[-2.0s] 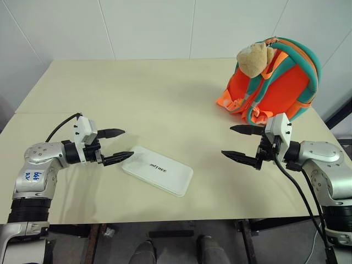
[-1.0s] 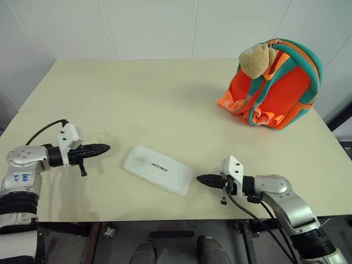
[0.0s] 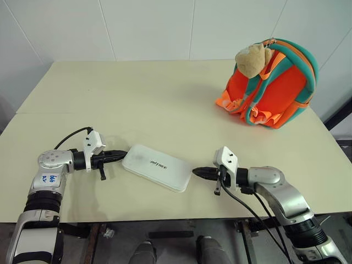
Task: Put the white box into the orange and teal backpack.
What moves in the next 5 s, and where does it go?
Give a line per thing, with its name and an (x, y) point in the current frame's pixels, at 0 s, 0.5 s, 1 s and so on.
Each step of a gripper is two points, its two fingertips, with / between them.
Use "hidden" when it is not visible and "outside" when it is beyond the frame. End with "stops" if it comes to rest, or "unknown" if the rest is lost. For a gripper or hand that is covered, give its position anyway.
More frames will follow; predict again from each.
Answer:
white box: (157, 168) (161, 168) (161, 166) (168, 164) (173, 163) (177, 163) (178, 163) (179, 163) (179, 163) (176, 164) (171, 166)
left gripper: (128, 152)/(128, 154) (129, 155)/(129, 157) (129, 156)/(129, 158) (135, 161)/(134, 164) (140, 162)/(139, 164) (141, 162)/(140, 164) (139, 160)/(138, 161) (142, 157)/(139, 160) (147, 158)/(141, 163) (156, 158)/(149, 167) (163, 158)/(156, 166)
right gripper: (192, 170)/(192, 172) (198, 177)/(198, 179) (194, 176)/(194, 178) (202, 169)/(202, 172) (208, 166)/(208, 168) (214, 162)/(213, 169) (220, 161)/(216, 174) (220, 159)/(215, 176) (211, 158)/(205, 176) (207, 156)/(200, 174) (202, 156)/(195, 174)

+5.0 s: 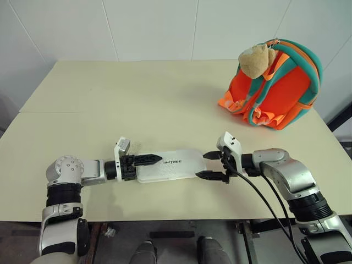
white box: (171, 166) (173, 162) (158, 156) (161, 156) (141, 147) (122, 137) (114, 114) hidden hidden hidden hidden
orange and teal backpack: (273, 85) (273, 85) (267, 82) (268, 81) (246, 87) (208, 115) (210, 124) stops
tan plush zipper charm: (255, 60) (255, 60) (249, 59) (246, 53) (212, 56) (171, 96) (178, 107) (178, 109) (180, 110) (163, 109) (160, 98)
left gripper: (163, 158)/(156, 166) (164, 159)/(161, 162) (150, 154)/(149, 157) (153, 156)/(151, 159) (136, 148)/(135, 152) (118, 141)/(118, 145) (116, 124)/(117, 129) (148, 124)/(148, 130) (186, 120)/(186, 126) (179, 118)/(180, 129) (145, 98)/(150, 123)
right gripper: (202, 156)/(195, 174) (214, 145)/(205, 161) (269, 91)/(259, 102) (243, 78)/(230, 87) (221, 94)/(213, 94) (207, 132)/(203, 134) (212, 145)/(209, 147) (207, 146)/(203, 149) (203, 148)/(199, 150) stops

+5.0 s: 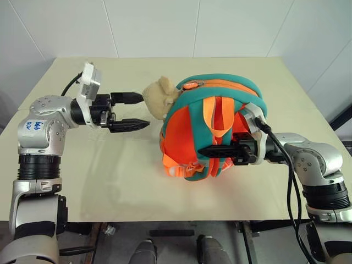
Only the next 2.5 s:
tan plush zipper charm: (160, 98) (161, 97) (143, 102) (141, 129) (150, 146) (150, 155)
left gripper: (145, 98)/(150, 123) (157, 94)/(161, 112) (139, 97)/(140, 109) (138, 125)/(137, 133) (139, 139)/(142, 153) (127, 144)/(134, 166)
right gripper: (201, 149)/(197, 151) (199, 150)/(195, 152) (198, 152)/(194, 154) (197, 153)/(193, 155) (210, 148)/(205, 158) (230, 142)/(224, 163)

